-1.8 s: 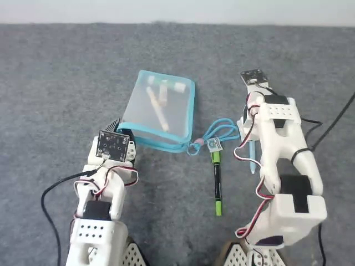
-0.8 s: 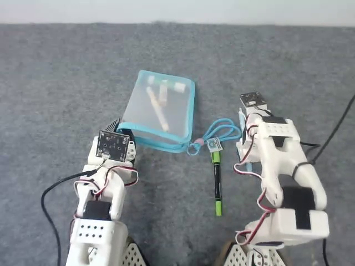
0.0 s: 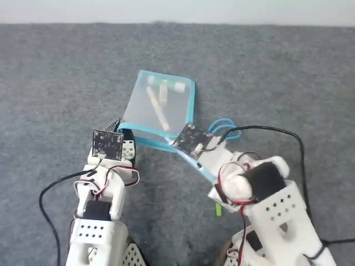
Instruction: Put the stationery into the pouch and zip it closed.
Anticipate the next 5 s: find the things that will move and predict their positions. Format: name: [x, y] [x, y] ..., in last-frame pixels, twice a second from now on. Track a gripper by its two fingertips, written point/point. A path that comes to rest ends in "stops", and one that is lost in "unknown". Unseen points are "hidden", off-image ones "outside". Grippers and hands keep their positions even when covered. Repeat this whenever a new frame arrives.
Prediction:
blue-trimmed mesh zipper pouch: [159, 111] [159, 111] [174, 111] [175, 111] [176, 112] [168, 112] [138, 103] [151, 108] stops
light blue pen: [194, 162] [184, 156] [200, 139] [194, 135] [188, 132] [170, 129] [137, 110] [154, 104] stops
left gripper: [120, 118]/[124, 124] [120, 118]/[124, 124] [149, 124]/[153, 130] [150, 125]/[154, 130] [151, 125]/[155, 131] [131, 122]/[136, 127] [109, 118]/[114, 122] [113, 118]/[118, 122] [113, 117]/[119, 122] [115, 117]/[121, 122] [117, 117]/[123, 122]
right gripper: [206, 177]/[211, 172] [194, 170]/[199, 166] [205, 150]/[210, 146] [200, 146]/[207, 141] [195, 142]/[204, 136] [209, 144]/[223, 137] [218, 162]/[234, 155] [218, 167]/[234, 160] [218, 171]/[233, 163] [212, 174]/[226, 167] [210, 178]/[221, 171]

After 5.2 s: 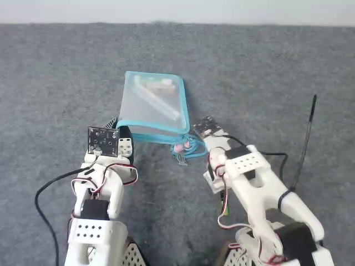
blue-trimmed mesh zipper pouch: [153, 108] [153, 108] [154, 108] [154, 108] [154, 108] [155, 108] [157, 107] [159, 107] [164, 106] [172, 106] [175, 108]
light blue pen: [155, 103] [155, 103] [155, 103] [155, 103] [155, 103] [156, 103] [158, 102] [159, 102] [163, 100] [172, 100] [177, 103]
green and black marker: [221, 180] [241, 160] [243, 139] [245, 139] [247, 139] [233, 145] [209, 155] [190, 156] [192, 130] [190, 115] [177, 105]
left gripper: [117, 117]/[123, 122] [117, 117]/[123, 122] [118, 118]/[123, 123] [118, 118]/[123, 123] [118, 118]/[123, 123] [119, 118]/[125, 123] [122, 118]/[128, 123] [126, 118]/[131, 123] [136, 121]/[141, 126] [152, 125]/[157, 131] [152, 125]/[157, 131]
right gripper: [216, 179]/[224, 175] [238, 160]/[244, 158] [240, 138]/[248, 136] [242, 141]/[250, 140] [244, 144]/[251, 143] [234, 153]/[240, 151] [216, 164]/[221, 161] [201, 168]/[205, 163] [199, 140]/[204, 136] [193, 123]/[199, 119] [198, 126]/[208, 121]

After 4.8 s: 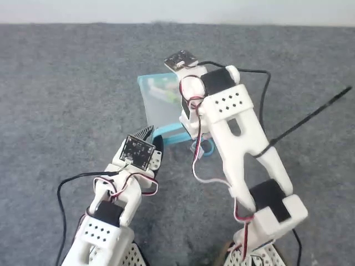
blue-trimmed mesh zipper pouch: [172, 106] [179, 111] [175, 110] [172, 111] [169, 112] [168, 112] [161, 112] [155, 112] [153, 109] [152, 105] [152, 105]
light blue pen: [172, 100] [184, 107] [178, 108] [175, 108] [173, 108] [172, 108] [166, 108] [161, 108] [158, 105] [154, 101] [155, 100]
green and black marker: [184, 108] [168, 102] [163, 102] [161, 102] [159, 102] [158, 102] [152, 102] [148, 101] [145, 100] [139, 97] [140, 96]
left gripper: [153, 125]/[158, 131] [151, 125]/[156, 131] [141, 123]/[146, 129] [136, 123]/[141, 128] [132, 123]/[137, 128] [131, 122]/[136, 128] [121, 120]/[126, 126] [115, 119]/[120, 124] [116, 119]/[121, 124] [119, 118]/[124, 123] [120, 115]/[126, 120]
right gripper: [189, 120]/[196, 115] [213, 135]/[227, 129] [228, 152]/[244, 146] [230, 155]/[247, 149] [228, 154]/[246, 148] [225, 150]/[246, 144] [213, 155]/[232, 145] [191, 160]/[209, 148] [173, 150]/[193, 138] [181, 140]/[198, 131] [171, 141]/[191, 130]

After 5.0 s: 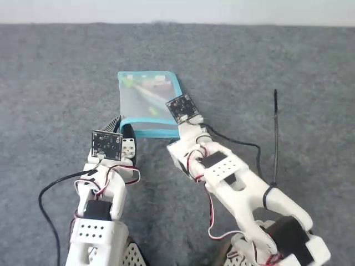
blue-trimmed mesh zipper pouch: [152, 105] [152, 105] [150, 103] [148, 102] [156, 104] [162, 108] [162, 109] [161, 108] [160, 108] [168, 112] [178, 117]
light blue pen: [155, 100] [155, 100] [154, 98] [151, 98] [159, 99] [166, 103] [167, 104] [166, 104] [165, 103] [171, 107] [179, 112]
green and black marker: [140, 96] [140, 96] [139, 96] [136, 95] [145, 96] [153, 98] [154, 98] [153, 97] [152, 97] [158, 100] [166, 104]
left gripper: [120, 115]/[126, 120] [120, 115]/[126, 120] [123, 116]/[129, 121] [124, 116]/[129, 121] [126, 116]/[131, 121] [126, 116]/[131, 122] [126, 116]/[130, 122] [126, 116]/[130, 122] [126, 116]/[130, 122] [131, 119]/[136, 124] [138, 122]/[142, 128]
right gripper: [171, 141]/[191, 130] [169, 141]/[189, 130] [169, 135]/[188, 125] [180, 136]/[190, 129] [194, 138]/[201, 133] [206, 147]/[212, 143] [205, 149]/[211, 145] [202, 150]/[207, 146] [198, 150]/[203, 146] [192, 155]/[198, 150] [186, 160]/[192, 156]

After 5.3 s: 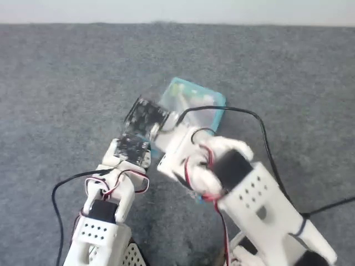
blue-trimmed mesh zipper pouch: [185, 120] [180, 121] [166, 120] [158, 116] [159, 114] [169, 117] [182, 121] [182, 121] [179, 120] stops
light blue pen: [184, 115] [181, 115] [168, 112] [161, 110] [163, 109] [172, 111] [183, 115] [184, 115] [182, 114] stops
green and black marker: [170, 107] [168, 107] [155, 104] [146, 103] [146, 103] [155, 105] [168, 107] stops
left gripper: [141, 124]/[146, 130] [135, 123]/[139, 129] [124, 124]/[128, 129] [117, 121]/[122, 127] [119, 120]/[124, 126] [128, 121]/[132, 127] [138, 122]/[141, 129] [139, 122]/[143, 129] [137, 122]/[141, 129] stops
right gripper: [183, 163]/[188, 159] [190, 175]/[195, 170] [195, 171]/[200, 167] [187, 168]/[192, 164] [192, 156]/[198, 151] [188, 157]/[196, 150] [176, 171]/[185, 160] [181, 178]/[193, 157] [193, 169]/[210, 138] [189, 163]/[205, 131] [185, 155]/[198, 139]

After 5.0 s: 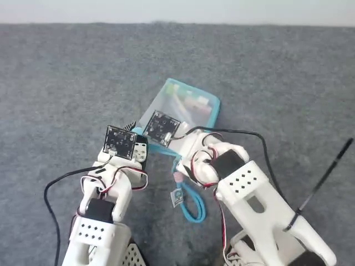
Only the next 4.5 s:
blue-trimmed mesh zipper pouch: [177, 119] [181, 111] [195, 93] [199, 94] [192, 106] [186, 115] [185, 113] [191, 109] [202, 106] [209, 106]
light blue pen: [181, 114] [184, 110] [204, 91] [206, 94] [201, 104] [197, 112] [197, 110] [202, 106] [211, 103] [216, 103]
green and black marker: [165, 106] [170, 103] [192, 82] [199, 84] [194, 94] [190, 103] [191, 101] [197, 98] [208, 96] [214, 96]
left gripper: [136, 121]/[140, 129] [131, 116]/[147, 125] [104, 119]/[146, 125] [145, 131]/[188, 154] [155, 135]/[184, 154] [161, 137]/[177, 152] [154, 133]/[161, 139] [154, 131]/[160, 136] [152, 130]/[157, 135] [149, 129]/[155, 134]
right gripper: [185, 155]/[198, 139] [196, 141]/[201, 136] [206, 123]/[212, 119] [205, 127]/[210, 123] [196, 140]/[202, 136] [189, 150]/[194, 145] [189, 148]/[194, 143] [200, 144]/[206, 139] [219, 139]/[224, 135] [230, 137]/[236, 134]

